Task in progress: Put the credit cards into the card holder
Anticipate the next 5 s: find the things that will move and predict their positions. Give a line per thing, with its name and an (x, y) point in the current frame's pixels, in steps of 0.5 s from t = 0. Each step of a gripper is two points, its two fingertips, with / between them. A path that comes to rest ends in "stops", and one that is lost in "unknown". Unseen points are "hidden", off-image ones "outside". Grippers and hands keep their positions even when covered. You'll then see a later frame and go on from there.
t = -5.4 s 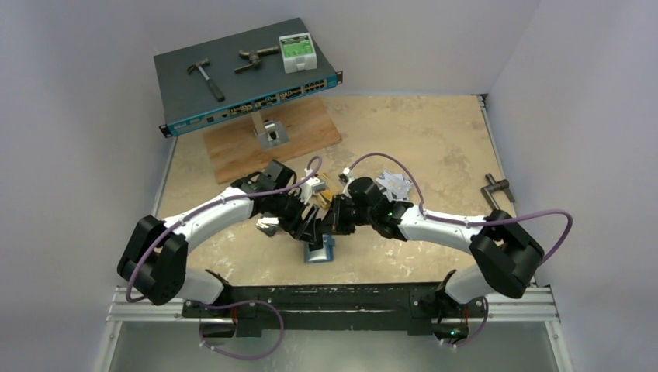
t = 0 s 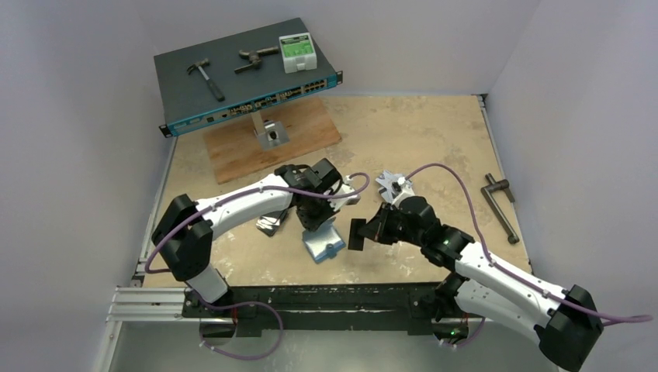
black credit card: (357, 234) (356, 236) (355, 238) (355, 240) (354, 242) (353, 243) (353, 245) (352, 247) (351, 249) stops
robot's left gripper: (314, 230)/(315, 231) (336, 233)/(337, 233) (338, 234)/(339, 234) (335, 231)/(335, 231) (333, 231)/(334, 231) (332, 231)/(333, 231) (332, 231)/(333, 231) (332, 236)/(339, 237) (331, 236)/(342, 238) (335, 235)/(337, 236) (325, 229)/(335, 232)
robot's right gripper: (359, 231)/(360, 231) (358, 221)/(360, 221) (350, 240)/(352, 240) (366, 241)/(367, 241) (366, 249)/(368, 249) (366, 263)/(368, 263) (359, 259)/(361, 259) (347, 249)/(348, 249) (343, 245)/(345, 245) (344, 245)/(345, 245) (340, 241)/(341, 241)

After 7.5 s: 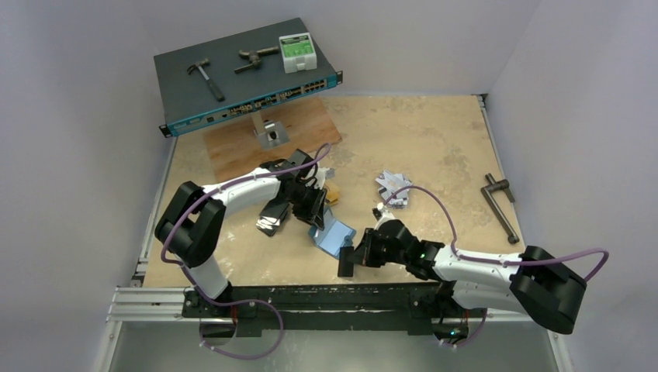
robot's left gripper: (320, 227)/(323, 228) (320, 227)/(324, 228) (321, 228)/(324, 228) (322, 229)/(325, 229) (320, 229)/(333, 231) (320, 233)/(334, 234) (315, 233)/(337, 234) (311, 230)/(321, 229) (309, 231)/(311, 231) (305, 233)/(306, 233) (304, 233)/(304, 233)
robot's right gripper: (348, 258)/(349, 258) (348, 259)/(349, 259) (344, 259)/(346, 259) (339, 247)/(341, 247) (332, 241)/(334, 241) (332, 237)/(334, 237) (332, 234)/(333, 234) (325, 232)/(326, 232) (319, 231)/(321, 231) stops

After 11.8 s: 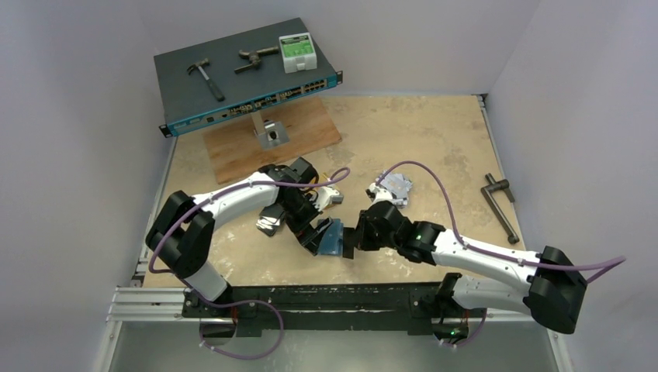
black credit card: (349, 243) (352, 240) (356, 237) (359, 234) (363, 231) (367, 228) (370, 225) (374, 222) (378, 219) (381, 216) (385, 213)
robot's left gripper: (304, 235)/(317, 253) (306, 226)/(317, 247) (293, 205)/(302, 233) (285, 187)/(296, 218) (323, 218)/(333, 250) (322, 224)/(330, 254) (329, 233)/(334, 254) (325, 237)/(325, 239) (326, 224)/(328, 227) (321, 221)/(330, 241) (324, 222)/(332, 238)
robot's right gripper: (350, 240)/(351, 240) (360, 236)/(362, 236) (352, 222)/(354, 222) (364, 216)/(365, 216) (373, 213)/(375, 213) (377, 215)/(379, 216) (380, 216)/(381, 216) (381, 216)/(382, 216) (382, 211)/(383, 211) (388, 209)/(389, 210) (389, 209)/(391, 209)

